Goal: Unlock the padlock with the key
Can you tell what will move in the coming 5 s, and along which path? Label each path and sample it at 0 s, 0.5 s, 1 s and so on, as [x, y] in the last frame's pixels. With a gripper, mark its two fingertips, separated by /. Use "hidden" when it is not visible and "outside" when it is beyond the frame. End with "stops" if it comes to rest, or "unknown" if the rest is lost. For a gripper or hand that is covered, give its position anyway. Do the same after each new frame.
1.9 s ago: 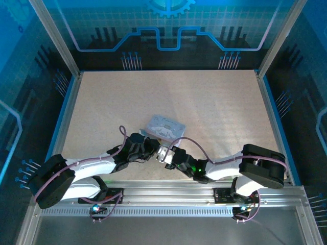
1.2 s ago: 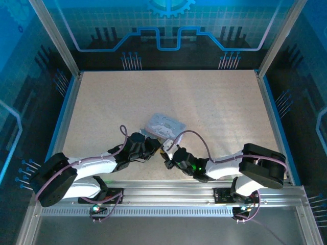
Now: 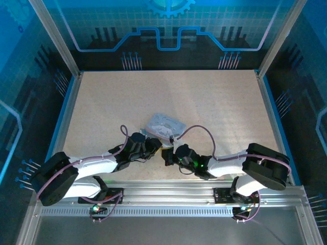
robot's left gripper: [160, 146]/[162, 144] [158, 147]/[161, 144] [151, 148]/[155, 144] [149, 150]/[154, 145] [141, 146]/[149, 139] [137, 133]/[149, 126] [144, 132]/[153, 128] [145, 139]/[154, 135] [145, 141]/[154, 137] stops
robot's right gripper: [162, 150]/[162, 150] [163, 150]/[164, 150] [167, 152]/[168, 152] [167, 153]/[168, 153] [169, 151]/[174, 153] [169, 145]/[177, 146] [170, 142]/[179, 141] [171, 137]/[180, 136] [171, 138]/[178, 136] [170, 144]/[175, 142] [167, 143]/[172, 141]

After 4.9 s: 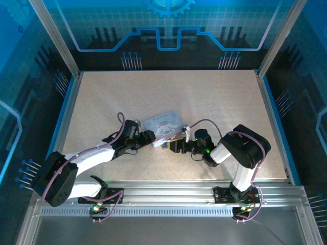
small blue padlock: [166, 144] [166, 144] [166, 144] [167, 145] [168, 144] [169, 144] [170, 143] [172, 141] [175, 142] [178, 145] [182, 152]
small silver key: [163, 148] [163, 148] [163, 148] [163, 148] [165, 148] [166, 148] [167, 146] [169, 145] [172, 145] [175, 148] [179, 156]
robot's left gripper: [145, 142]/[154, 137] [145, 142]/[154, 137] [145, 142]/[154, 137] [145, 142]/[154, 137] [145, 142]/[154, 137] [145, 142]/[154, 137] [146, 142]/[154, 137] [145, 142]/[154, 137] [139, 143]/[151, 137] [130, 139]/[144, 134] [127, 141]/[141, 136]
robot's right gripper: [168, 144]/[173, 142] [166, 143]/[170, 141] [167, 143]/[170, 142] [168, 143]/[170, 142] [169, 142]/[169, 142] [171, 141]/[172, 141] [173, 140]/[173, 140] [175, 139]/[175, 139] [177, 138]/[177, 138] [181, 141]/[182, 141] [189, 153]/[189, 152]

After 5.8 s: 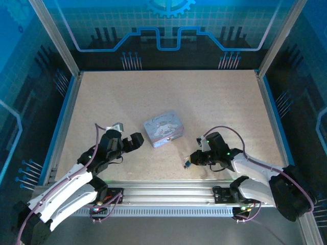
robot's left gripper: [126, 142]/[141, 137] [126, 143]/[141, 137] [126, 143]/[141, 137] [122, 142]/[137, 136] [110, 133]/[127, 128] [103, 125]/[122, 122] [98, 123]/[117, 120] [101, 122]/[119, 120] [109, 117]/[127, 118] [110, 114]/[127, 116] [105, 112]/[123, 112]
robot's right gripper: [190, 159]/[190, 159] [188, 158]/[190, 158] [188, 158]/[191, 158] [189, 149]/[195, 149] [199, 137]/[210, 137] [209, 129]/[225, 131] [215, 120]/[232, 120] [214, 117]/[231, 115] [212, 117]/[228, 114] stops

